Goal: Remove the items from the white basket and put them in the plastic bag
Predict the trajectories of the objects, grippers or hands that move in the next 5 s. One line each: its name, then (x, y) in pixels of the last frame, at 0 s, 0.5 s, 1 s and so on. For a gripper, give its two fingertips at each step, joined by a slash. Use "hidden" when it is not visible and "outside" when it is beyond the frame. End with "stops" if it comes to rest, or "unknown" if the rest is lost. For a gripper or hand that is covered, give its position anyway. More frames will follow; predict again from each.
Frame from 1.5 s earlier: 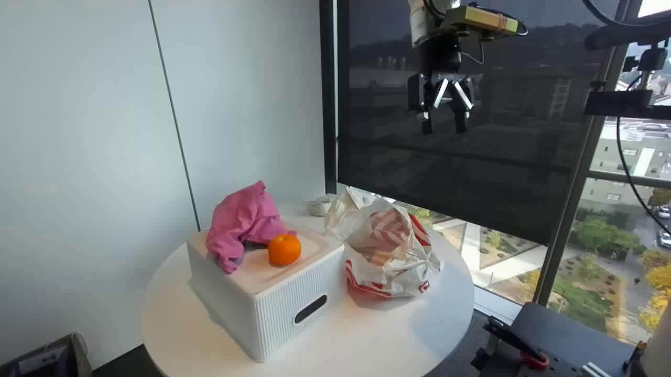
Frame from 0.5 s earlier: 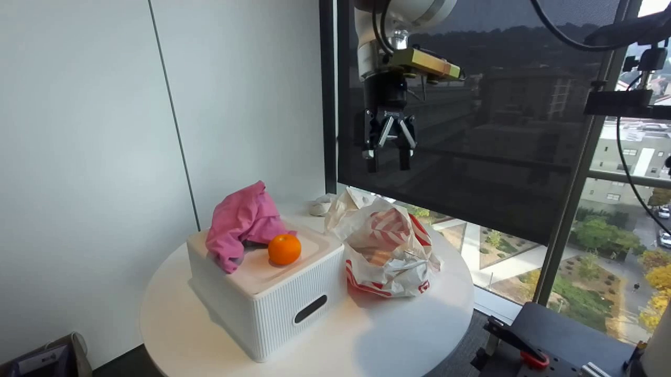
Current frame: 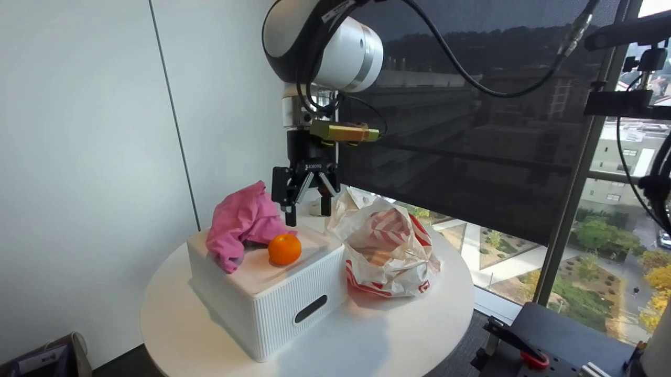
orange: (284, 249) (284, 249) (284, 249) (286, 247) (293, 239) (341, 209) (365, 213) (370, 237) (374, 262) (376, 258) (377, 253)
gripper: (326, 214)/(294, 224) (303, 232)/(273, 248) (294, 231)/(271, 253) (295, 233)/(276, 256) (298, 232)/(284, 251) (345, 196)/(327, 211) (391, 208)/(372, 222) (398, 238)/(377, 257) (391, 216)/(365, 230) (323, 191)/(292, 199) (254, 205)/(223, 220)

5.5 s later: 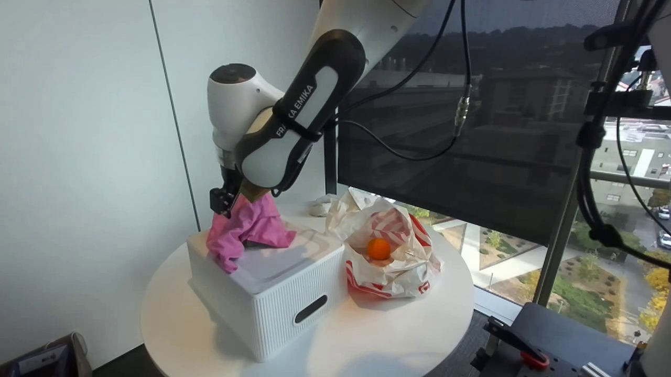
pink cloth: (244, 226) (249, 227) (254, 227) (283, 208) (314, 178) (358, 158) (402, 178) (405, 226) (391, 236) (378, 236) (380, 253)
gripper: (254, 195)/(228, 214) (262, 216)/(240, 238) (261, 216)/(251, 226) (290, 206)/(287, 209) (314, 163)/(309, 166) (361, 139)/(356, 141) (406, 164)/(401, 167) (406, 218)/(402, 222) (390, 226)/(387, 229) (373, 220)/(370, 224) (376, 252)/(373, 255)

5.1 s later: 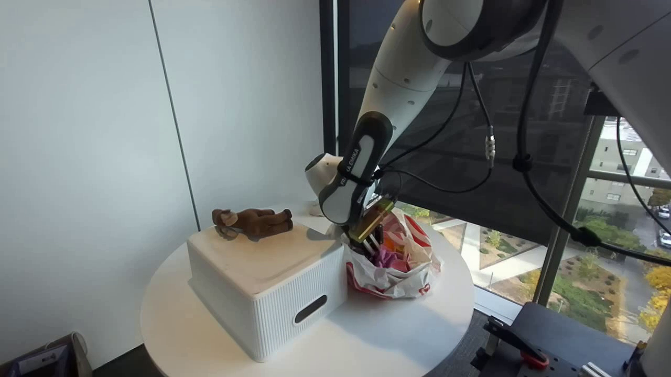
brown plush toy: (252, 223) (252, 223) (252, 223) (252, 223) (252, 223) (254, 220) (260, 209) (283, 164) (335, 139) (400, 154) (404, 211)
gripper: (380, 258)/(377, 262) (395, 228)/(384, 244) (364, 182)/(344, 206) (289, 191)/(262, 208) (267, 214)/(240, 226) (260, 225)/(239, 238) (269, 210)/(262, 216) (287, 163)/(283, 164) (340, 137)/(336, 138) (407, 152)/(403, 153) (418, 222)/(414, 223)

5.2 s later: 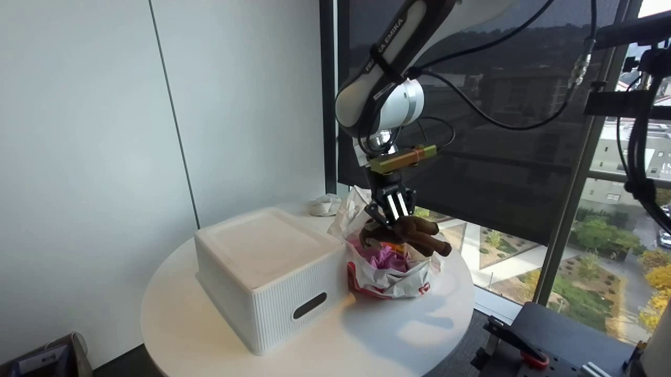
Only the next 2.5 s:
brown plush toy: (404, 235) (391, 230) (372, 221) (377, 232) (383, 243) (387, 251)
gripper: (406, 234)/(402, 236) (393, 233)/(389, 235) (370, 223)/(367, 225) (387, 242)/(383, 244) (387, 261)/(384, 263) (392, 244)/(377, 254)

